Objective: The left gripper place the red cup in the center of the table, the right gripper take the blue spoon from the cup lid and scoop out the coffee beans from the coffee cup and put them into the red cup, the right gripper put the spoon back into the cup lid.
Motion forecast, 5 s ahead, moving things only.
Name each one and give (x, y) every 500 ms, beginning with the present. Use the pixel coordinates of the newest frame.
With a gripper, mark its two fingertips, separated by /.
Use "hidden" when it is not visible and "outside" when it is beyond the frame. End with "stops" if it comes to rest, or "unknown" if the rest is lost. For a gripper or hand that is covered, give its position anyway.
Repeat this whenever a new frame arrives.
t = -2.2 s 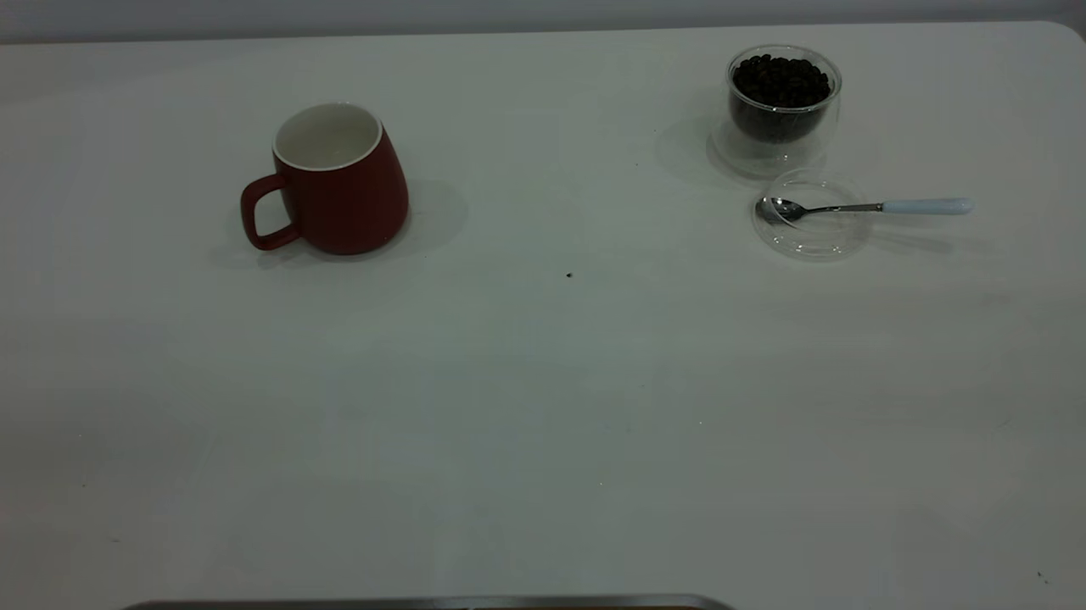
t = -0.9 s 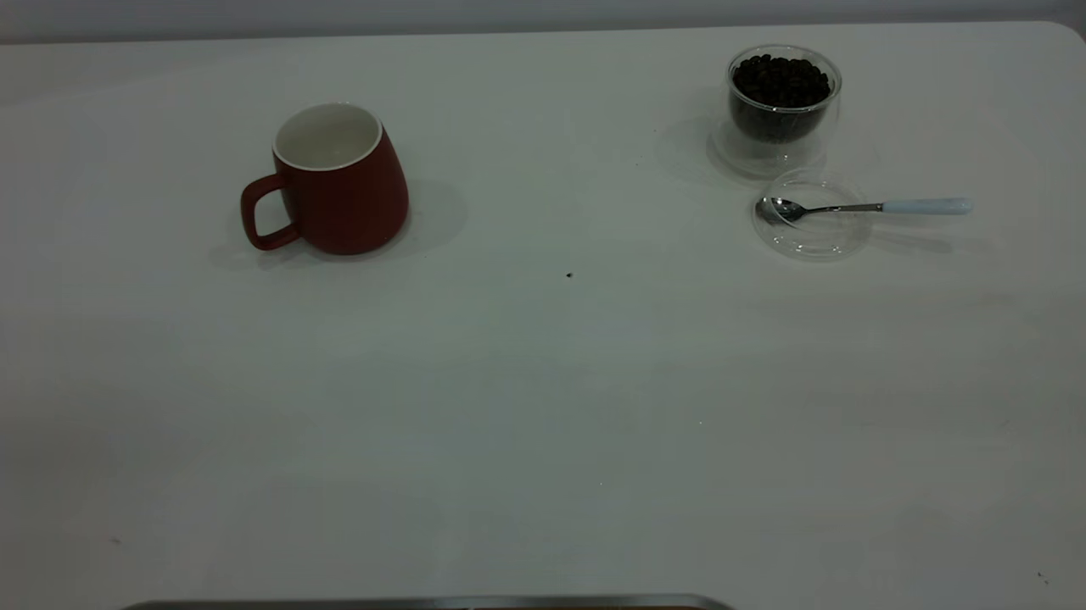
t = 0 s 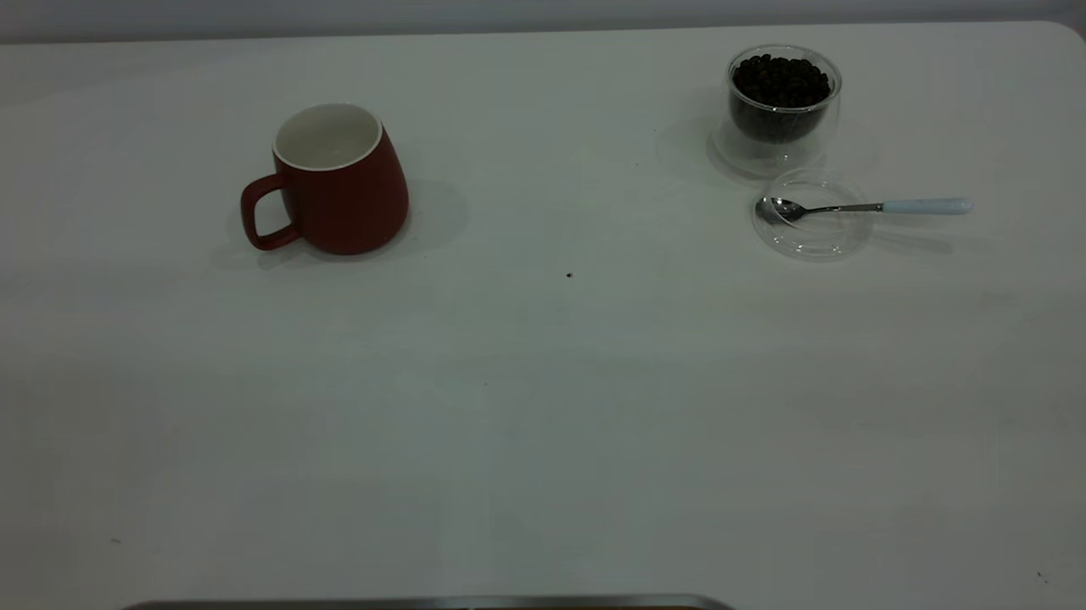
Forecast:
red mug: (331, 180) (331, 180) (331, 180) (331, 180) (331, 180) (331, 179) (331, 179) (331, 178) (363, 179) (437, 183) (487, 184)
robot's left gripper: outside outside outside outside outside (107, 38)/(155, 60) (227, 128)/(231, 167) (266, 130)/(257, 175) (300, 158)/(282, 203) (385, 170)/(367, 217) (441, 165)/(427, 214)

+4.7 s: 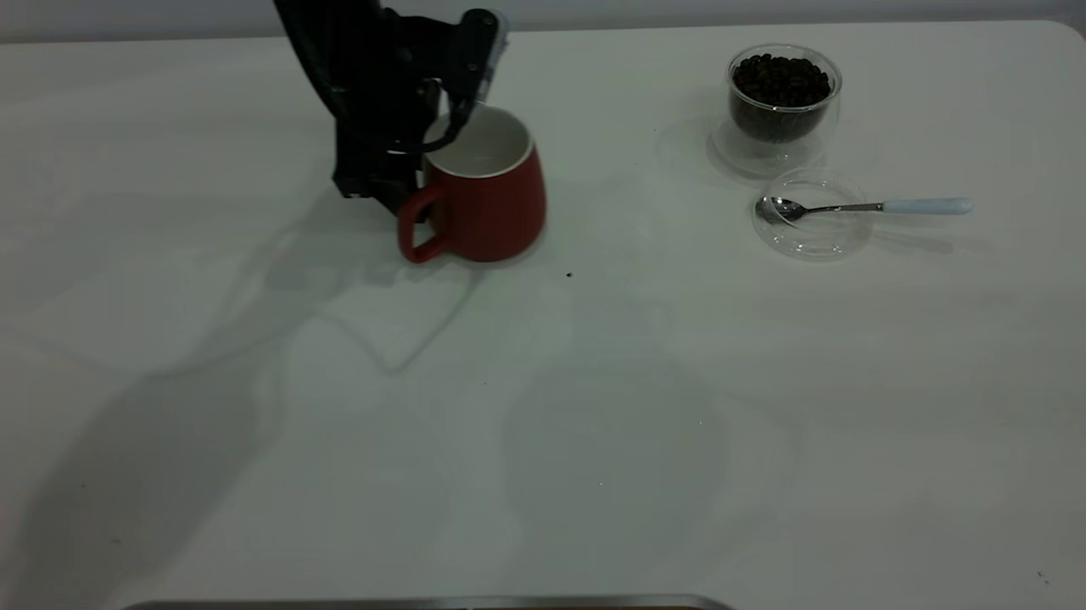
robot's left gripper: (426, 168)/(408, 216) (441, 165)/(429, 214) (377, 169)/(364, 215) outside outside outside outside outside outside outside outside

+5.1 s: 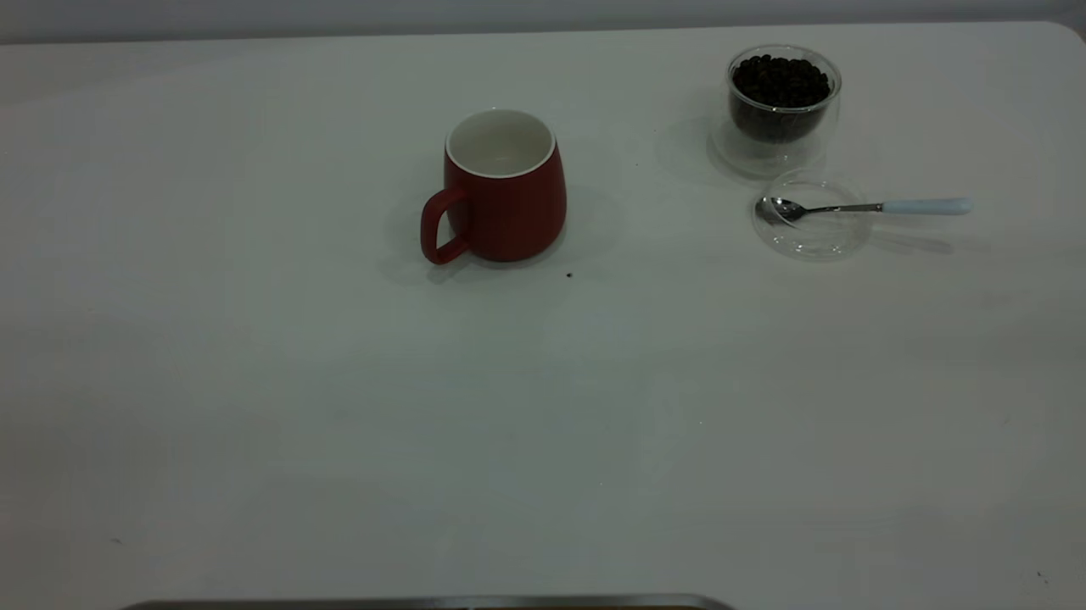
robot's right gripper: outside outside (1057, 87)/outside (1023, 70)/outside (991, 153)/(1038, 199) (951, 174)/(985, 224) (926, 177)/(951, 230) (909, 168)/(932, 221) (898, 186)/(920, 239) (898, 202)/(915, 240) (902, 213)/(908, 228)

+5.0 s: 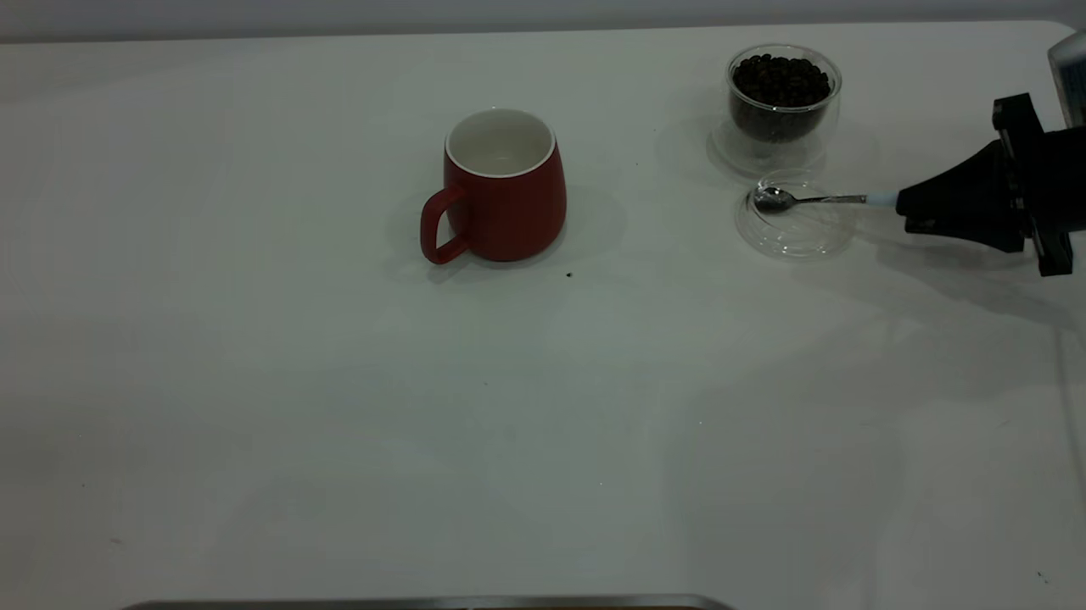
blue-handled spoon: (857, 200) (880, 103) (903, 7) (847, 4) (864, 44) (860, 54) (856, 64) (874, 58) (877, 53) (873, 56) (864, 68)
robot's right gripper: (902, 212)/(907, 225) (919, 203)/(924, 212) outside outside (928, 21)/(935, 30) (914, 59)/(920, 67) (910, 50)/(916, 59) (936, 45)/(941, 54) (933, 36)/(938, 46) (936, 25)/(941, 35) (919, 56)/(924, 66)

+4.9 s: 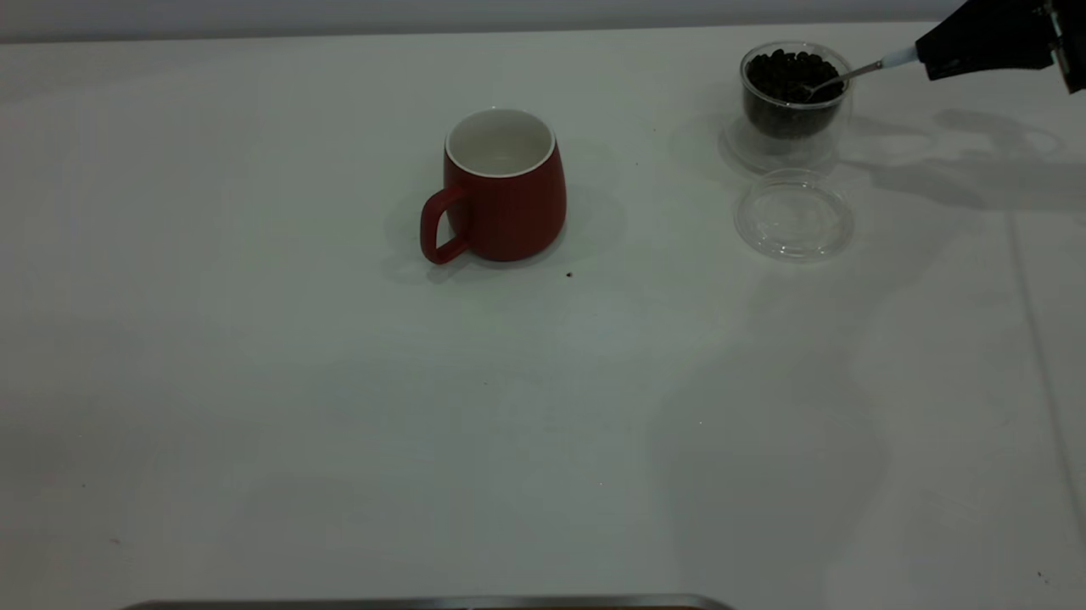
blue-handled spoon: (865, 69) (859, 63) (862, 51) (877, 44) (868, 50) (870, 54) (789, 34) (704, 13) (619, 8) (566, 65) (562, 94)
robot's right gripper: (923, 56)/(928, 67) (917, 51)/(922, 62) (921, 39)/(926, 50) (935, 33)/(939, 44) (927, 40)/(930, 52) (928, 51)/(931, 63) (947, 2)/(950, 14) outside outside (622, 69)/(628, 80) (624, 86)/(629, 94)

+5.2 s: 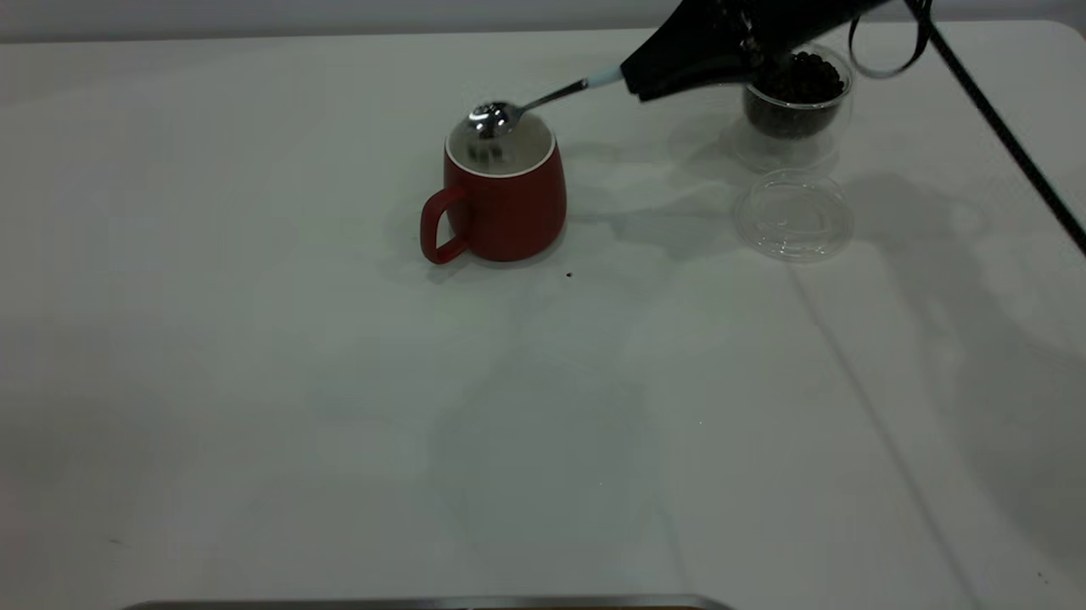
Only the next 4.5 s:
blue-handled spoon: (568, 90) hidden hidden hidden (931, 129) (895, 164) (859, 199) (853, 202) (843, 214) (837, 212)
robot's right gripper: (631, 78)/(637, 84) (683, 4)/(691, 5) outside outside (956, 160)/(961, 174) (921, 203)/(924, 216) (888, 218)/(893, 230) (894, 215)/(899, 226) (883, 241)/(897, 266) (860, 233)/(886, 275)

